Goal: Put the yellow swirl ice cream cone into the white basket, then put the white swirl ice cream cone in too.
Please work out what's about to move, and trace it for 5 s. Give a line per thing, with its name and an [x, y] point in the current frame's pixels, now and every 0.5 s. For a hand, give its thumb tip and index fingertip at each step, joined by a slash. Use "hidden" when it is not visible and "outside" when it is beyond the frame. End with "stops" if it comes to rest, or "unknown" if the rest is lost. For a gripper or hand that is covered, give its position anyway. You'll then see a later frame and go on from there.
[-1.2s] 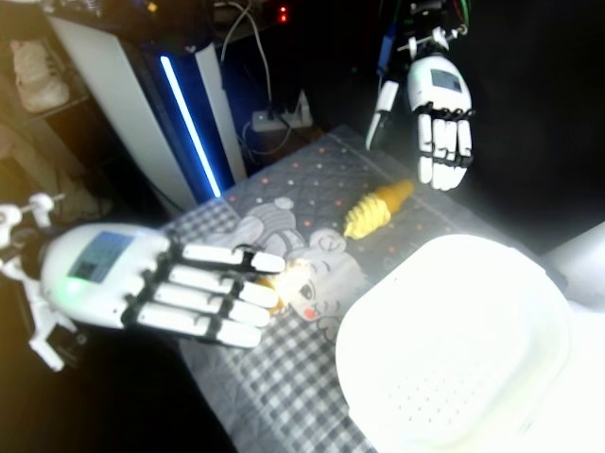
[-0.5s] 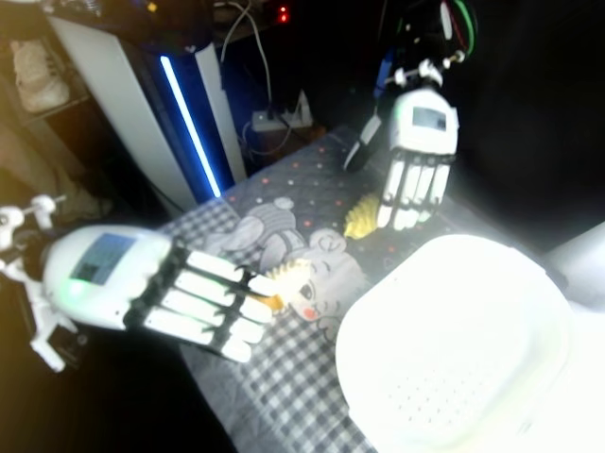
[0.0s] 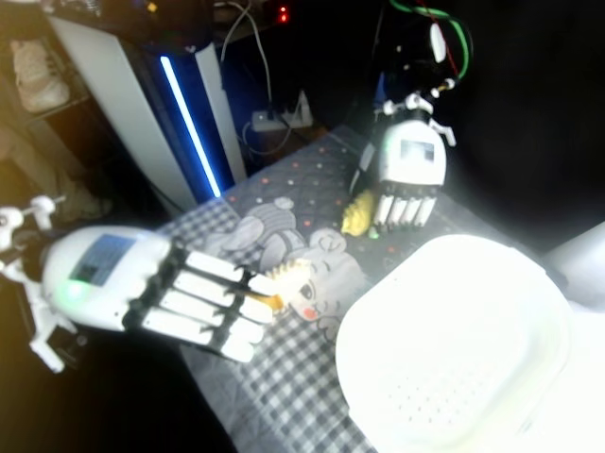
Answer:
yellow swirl ice cream cone: [371, 207] [410, 193] [449, 178] [485, 269] [477, 310] [477, 304] stops
left robot hand: [236, 269]/[277, 289] [235, 272]/[276, 293] [234, 275]/[276, 296] [248, 265]/[288, 279] [251, 251]/[291, 264] [258, 259]/[309, 268] [250, 268]/[308, 291] [241, 272]/[306, 303] [276, 264]/[337, 286] [270, 272]/[322, 293] [264, 277]/[315, 299]
right robot hand: [353, 193]/[374, 234] [381, 183]/[425, 224] [410, 172]/[475, 213] [436, 232]/[523, 272] [405, 213]/[515, 276] [375, 145]/[455, 168] [362, 136]/[435, 154] [361, 141]/[430, 160] [367, 136]/[441, 155] [364, 136]/[437, 157] [364, 137]/[437, 161]

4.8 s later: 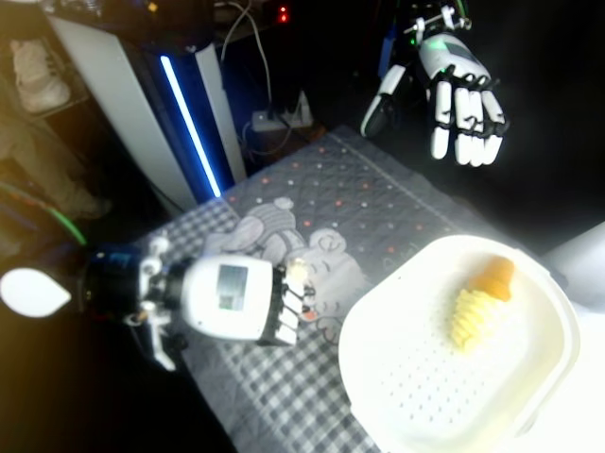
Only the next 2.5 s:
white swirl ice cream cone: [273, 293] [270, 307] [371, 359] [431, 389] stops
left robot hand: [268, 274]/[308, 291] [257, 283]/[326, 311] [348, 289]/[453, 319] [358, 268]/[448, 307] [250, 208]/[246, 266] [185, 172]/[125, 242]
right robot hand: [365, 135]/[438, 158] [363, 140]/[436, 165] [357, 143]/[428, 172] [355, 129]/[433, 160] [359, 91]/[455, 120] [362, 68]/[469, 96]

